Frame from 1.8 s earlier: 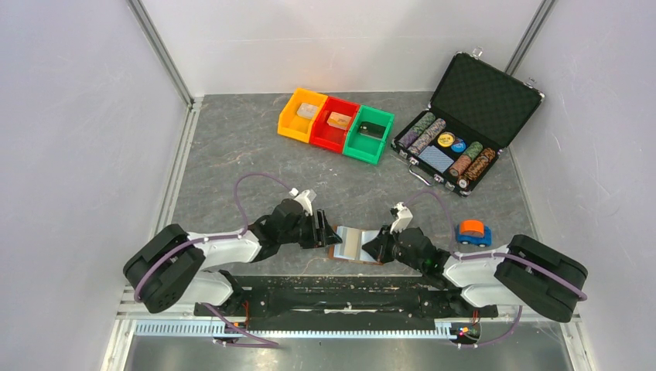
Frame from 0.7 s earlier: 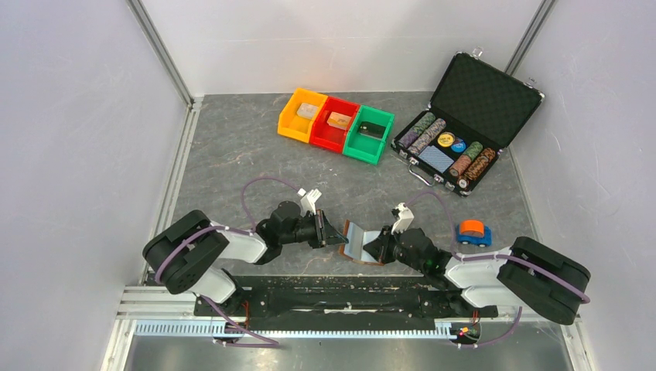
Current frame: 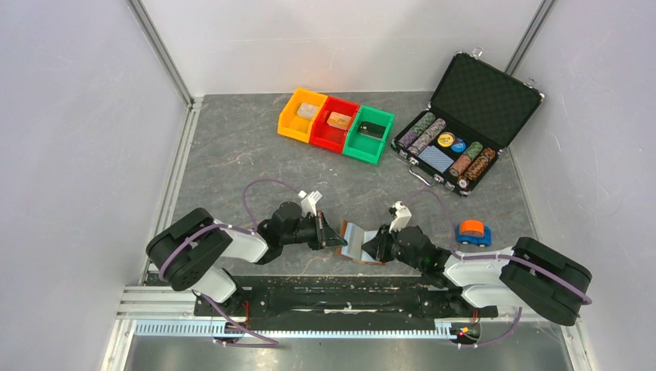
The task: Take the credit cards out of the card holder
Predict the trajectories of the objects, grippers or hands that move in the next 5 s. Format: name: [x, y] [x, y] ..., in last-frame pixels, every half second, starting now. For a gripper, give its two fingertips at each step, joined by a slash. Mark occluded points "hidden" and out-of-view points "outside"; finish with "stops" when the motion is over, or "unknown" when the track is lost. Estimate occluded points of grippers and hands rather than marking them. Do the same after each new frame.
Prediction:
brown card holder with blue sleeves: [361, 243] [350, 241] [348, 240] [348, 240] [347, 240] [347, 240] [347, 240] [347, 240] [345, 240] [342, 241] [336, 243]
orange credit card: [355, 241] [342, 240] [341, 239] [341, 238] [340, 238] [340, 238] [341, 238] [341, 239] [339, 239] [336, 240] [332, 243]
robot's left gripper: [347, 243]/[347, 243] [334, 241]/[334, 241] [333, 241]/[333, 241] [333, 241]/[333, 241] [332, 242]/[332, 242] [332, 241]/[333, 241] [331, 241]/[332, 241] [332, 240]/[332, 240] [330, 241]/[330, 241] [324, 243]/[327, 242] [314, 232]/[321, 231]
robot's right gripper: [363, 245]/[365, 245] [352, 246]/[361, 244] [339, 250]/[353, 246] [332, 252]/[347, 247] [335, 250]/[347, 246] [339, 249]/[350, 246] [345, 246]/[357, 243] [349, 242]/[363, 239] [348, 237]/[361, 234] [345, 236]/[352, 234] [342, 240]/[347, 238]

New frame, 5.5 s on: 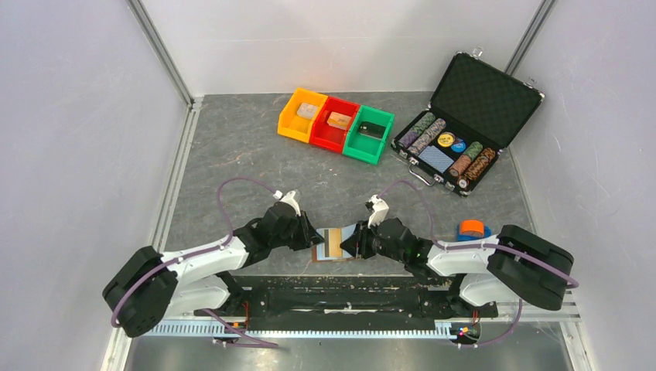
orange credit card: [332, 243] [333, 243] [334, 243] [334, 243] [335, 242] [334, 242] [337, 241] [343, 238] [348, 236] [356, 221] [360, 205]
robot's left gripper: [321, 240]/[323, 239] [320, 244]/[321, 244] [320, 244]/[322, 243] [321, 243]/[323, 243] [321, 244]/[323, 243] [322, 244]/[323, 243] [322, 244]/[323, 244] [322, 244]/[323, 243] [322, 243]/[324, 243] [319, 243]/[324, 242] [320, 222]/[331, 221]
robot's right gripper: [341, 244]/[347, 242] [340, 246]/[346, 245] [338, 246]/[344, 245] [338, 245]/[342, 245] [341, 245]/[346, 245] [340, 244]/[343, 244] [339, 244]/[340, 244] [347, 243]/[347, 243] [355, 239]/[355, 239] [359, 223]/[359, 223] [370, 206]/[370, 206]

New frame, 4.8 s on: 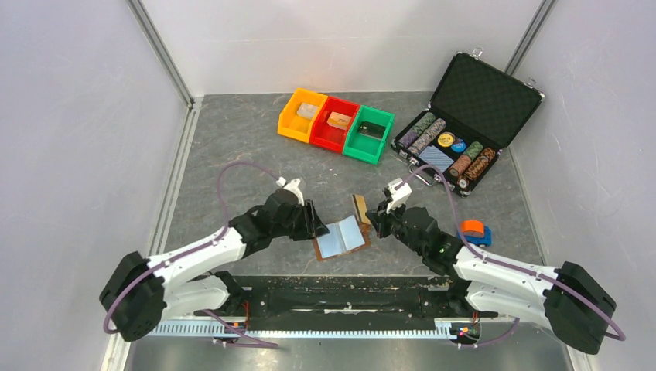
orange credit card: [361, 209] [359, 197] [357, 205] [355, 209] [351, 210] [345, 212] [342, 216] [344, 223] [346, 218] [347, 215] [346, 204]
robot's left gripper: [319, 231]/[328, 230] [319, 207]/[333, 205] [332, 206]/[343, 200] [342, 209]/[345, 207] [341, 207]/[341, 207] [336, 211]/[336, 211] [333, 214]/[333, 214] [335, 221]/[335, 221] [330, 209]/[333, 211] [333, 208]/[333, 208] [334, 203]/[334, 203]
robot's right gripper: [367, 212]/[367, 212] [367, 202]/[367, 202] [362, 210]/[362, 210] [357, 216]/[357, 216] [358, 228]/[369, 214] [362, 218]/[378, 203] [356, 216]/[368, 205] [354, 218]/[358, 213] [359, 212]/[359, 212] [361, 209]/[361, 209] [363, 209]/[368, 204]

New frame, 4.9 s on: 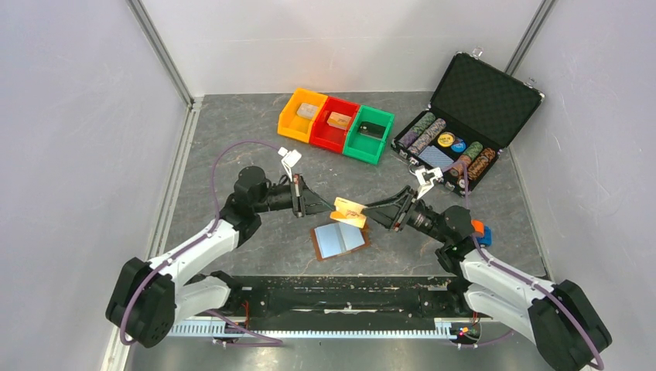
orange credit card: [348, 213] [338, 173] [323, 132] [325, 120] [330, 117] [337, 114] [339, 118] stops
robot's left gripper: [335, 207]/[335, 207] [325, 171]/[325, 171] [310, 126]/[310, 126] [318, 118]/[318, 118] [322, 112]/[322, 112] [329, 109]/[329, 109] [334, 112]/[334, 112] [332, 105]/[337, 104] [327, 92]/[334, 89] [317, 125]/[328, 122] [291, 182]/[309, 185]
robot's right gripper: [362, 209]/[364, 206] [369, 212]/[383, 202] [371, 218]/[388, 207] [368, 218]/[386, 208] [365, 211]/[383, 202] [364, 203]/[383, 194] [364, 199]/[384, 189] [365, 195]/[386, 186] [378, 196]/[402, 191] [388, 196]/[415, 192] [393, 193]/[420, 188]

